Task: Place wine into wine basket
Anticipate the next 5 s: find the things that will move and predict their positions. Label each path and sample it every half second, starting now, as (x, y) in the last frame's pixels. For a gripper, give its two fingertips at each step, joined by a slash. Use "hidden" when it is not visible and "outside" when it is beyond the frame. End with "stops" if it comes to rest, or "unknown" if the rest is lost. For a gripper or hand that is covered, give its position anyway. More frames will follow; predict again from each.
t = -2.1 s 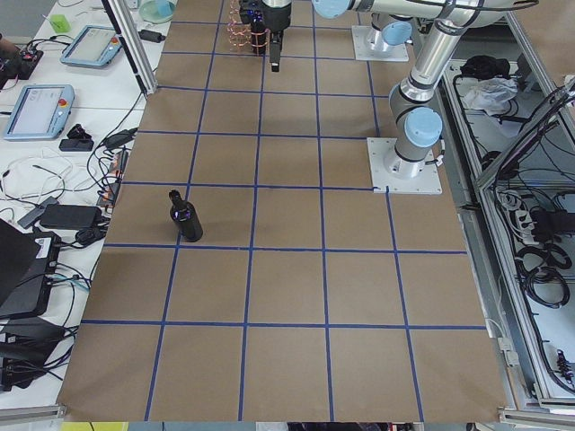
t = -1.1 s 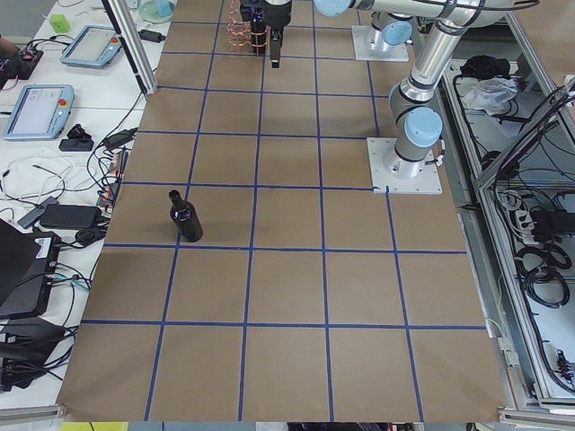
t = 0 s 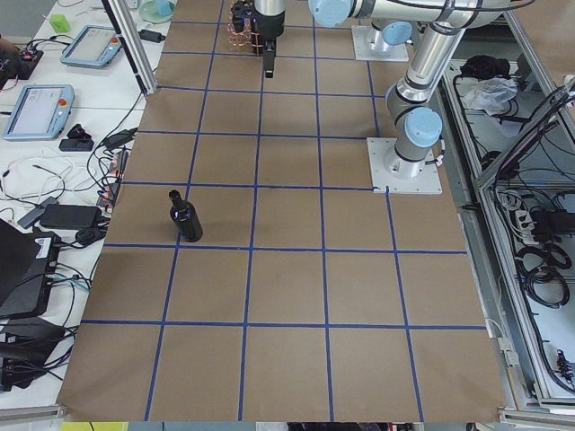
dark wine bottle: (186, 219) (186, 219) (186, 219) (186, 219) (186, 219) (186, 219) (186, 219) (186, 218) (187, 217) (190, 205) (198, 175)
robot's left gripper: (264, 83)/(264, 62) (234, 124)/(236, 100) (204, 173)/(210, 148) (183, 194)/(191, 168) (175, 204)/(183, 179) (173, 210)/(181, 186) (173, 210)/(179, 191) (174, 207)/(177, 197) (174, 204)/(178, 195) (179, 186)/(182, 177) (187, 160)/(189, 152)

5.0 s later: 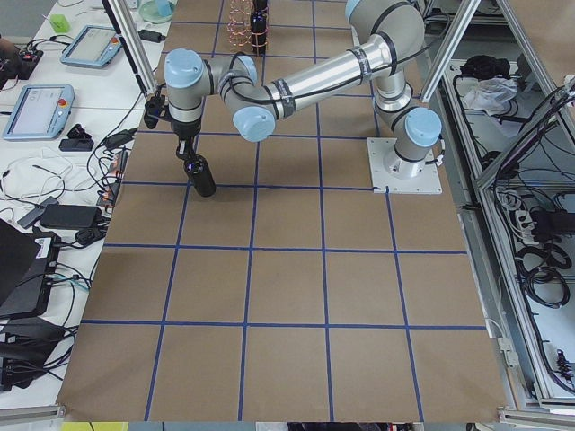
dark wine bottle: (199, 173) (210, 142) (226, 120) (243, 106) (256, 103) (259, 104) (261, 106) stops
robot's left gripper: (187, 159)/(189, 150) (199, 125)/(200, 117) (218, 96)/(218, 88) (237, 86)/(237, 80) (250, 83)/(250, 77) (252, 87)/(252, 81) (255, 86)/(255, 80) (258, 89)/(259, 83) (260, 89)/(260, 80) (254, 72)/(254, 54) (245, 81)/(246, 62)

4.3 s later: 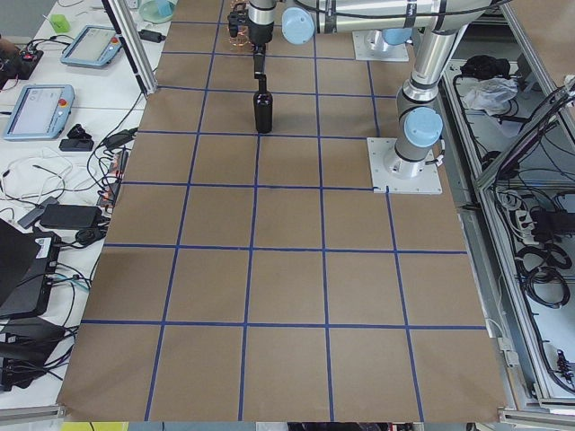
robot's left gripper: (257, 79)/(258, 63) (247, 74)/(247, 55) (244, 92)/(247, 73) (248, 94)/(250, 74) (251, 100)/(251, 80) (255, 100)/(256, 80) (260, 98)/(260, 78) stops
robot's right gripper: outside outside outside outside outside outside outside (253, 23)/(257, 10) (260, 59)/(266, 46) (264, 80)/(270, 66) (261, 86)/(267, 72)

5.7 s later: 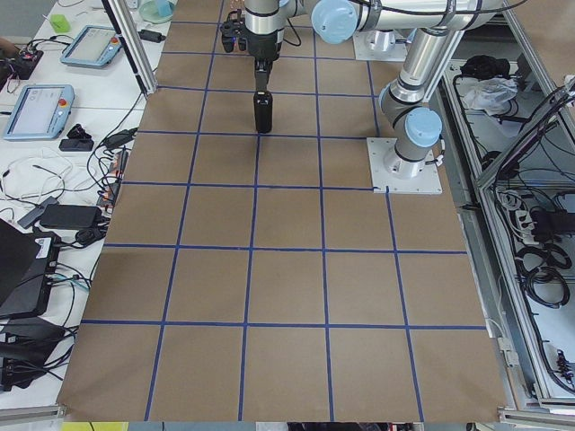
dark wine bottle: (263, 110) (263, 110) (268, 83) (274, 53) (278, 26) hidden hidden hidden hidden hidden hidden
robot's right gripper: (258, 89)/(261, 83) (258, 88)/(261, 83) (258, 64)/(260, 59) (272, 27)/(273, 22) outside outside outside outside outside outside outside

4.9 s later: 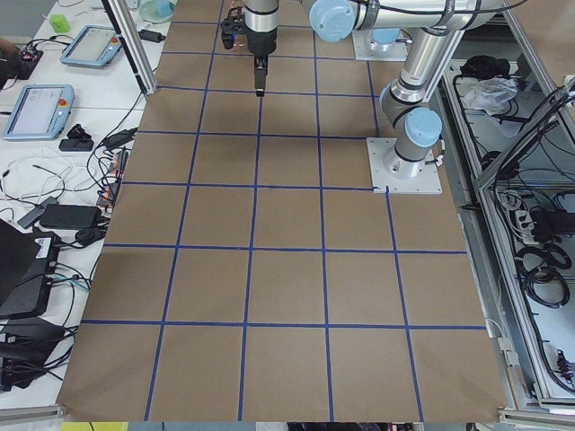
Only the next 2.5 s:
robot's left gripper: (260, 96)/(261, 75) (260, 96)/(261, 75) (261, 96)/(262, 75) (262, 82)/(265, 63) (265, 70)/(268, 52) (266, 69)/(269, 50)

